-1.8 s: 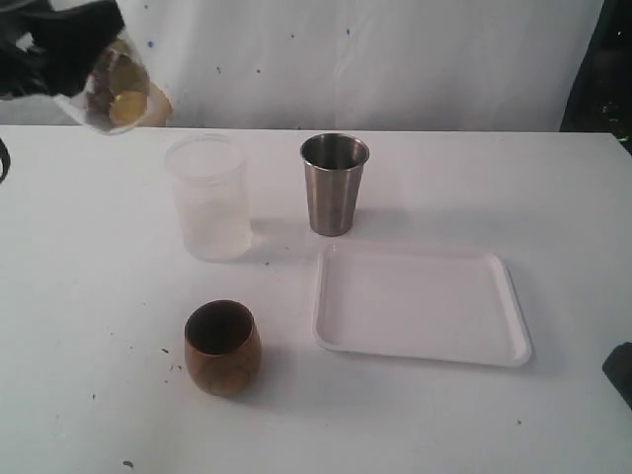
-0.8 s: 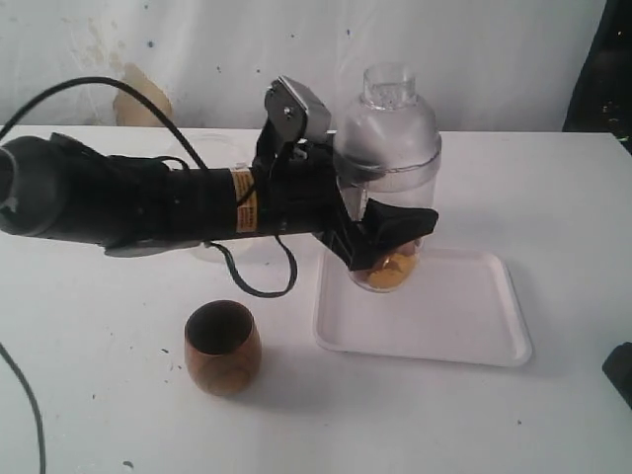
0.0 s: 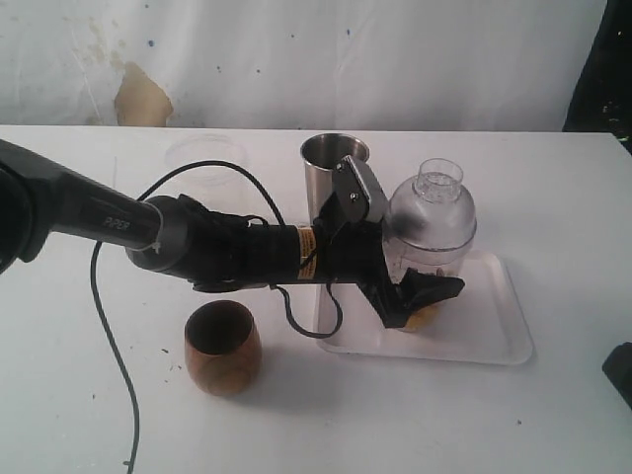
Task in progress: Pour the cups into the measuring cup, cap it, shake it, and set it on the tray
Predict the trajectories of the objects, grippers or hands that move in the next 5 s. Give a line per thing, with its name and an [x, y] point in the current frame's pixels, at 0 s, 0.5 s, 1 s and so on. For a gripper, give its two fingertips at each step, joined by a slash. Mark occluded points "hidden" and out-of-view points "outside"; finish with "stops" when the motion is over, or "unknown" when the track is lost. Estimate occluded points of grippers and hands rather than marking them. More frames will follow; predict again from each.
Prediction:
robot's left gripper: [427, 227]/[460, 282] [429, 222]/[470, 281] [407, 236]/[446, 292] [363, 248]/[403, 293] [263, 223]/[283, 230] [140, 133]/[140, 133] outside outside outside outside outside

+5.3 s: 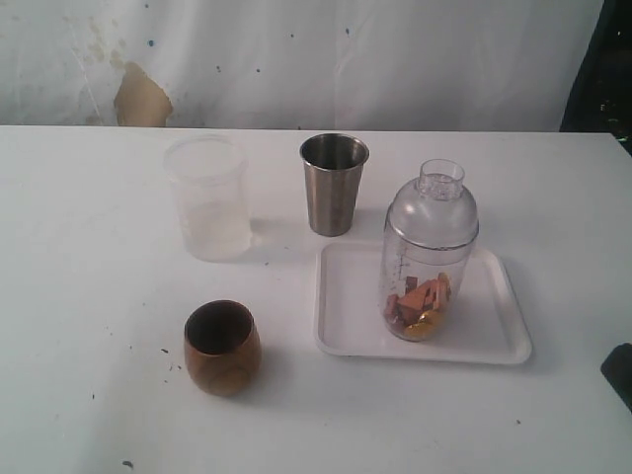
robot's right gripper: [608, 355]/[609, 354] [608, 355]/[609, 354] [608, 355]/[609, 354] [608, 355]/[609, 354] outside outside outside outside stops

